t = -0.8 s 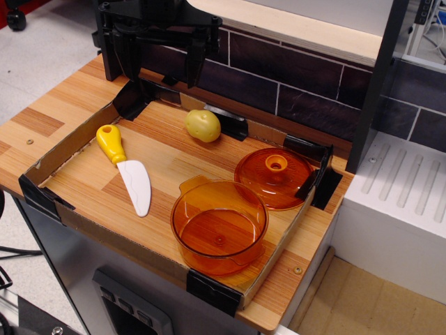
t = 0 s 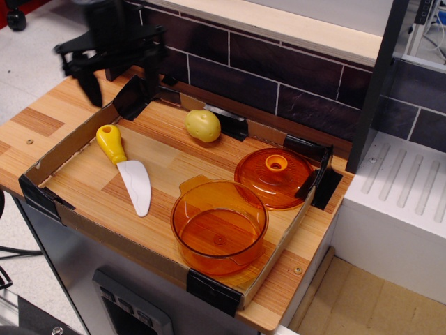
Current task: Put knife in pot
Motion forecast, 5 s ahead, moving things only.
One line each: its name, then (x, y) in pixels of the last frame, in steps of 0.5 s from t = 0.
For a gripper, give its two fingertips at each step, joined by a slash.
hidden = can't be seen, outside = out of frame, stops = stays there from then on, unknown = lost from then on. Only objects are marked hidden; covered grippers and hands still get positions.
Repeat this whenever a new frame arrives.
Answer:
toy knife with yellow handle: (125, 170) (125, 170) (125, 170) (126, 169) (126, 165) (133, 136) (171, 135) (209, 160) (240, 194) (245, 227) (241, 234)
black robot gripper: (98, 106)/(152, 96) (88, 140)/(140, 129) (87, 156)/(138, 144) (89, 158)/(128, 149) (90, 156)/(122, 148) (94, 128)/(128, 118) (125, 128)/(162, 116) (157, 152)/(196, 139) (187, 186)/(226, 172) (188, 206)/(242, 189) (175, 180)/(238, 158)

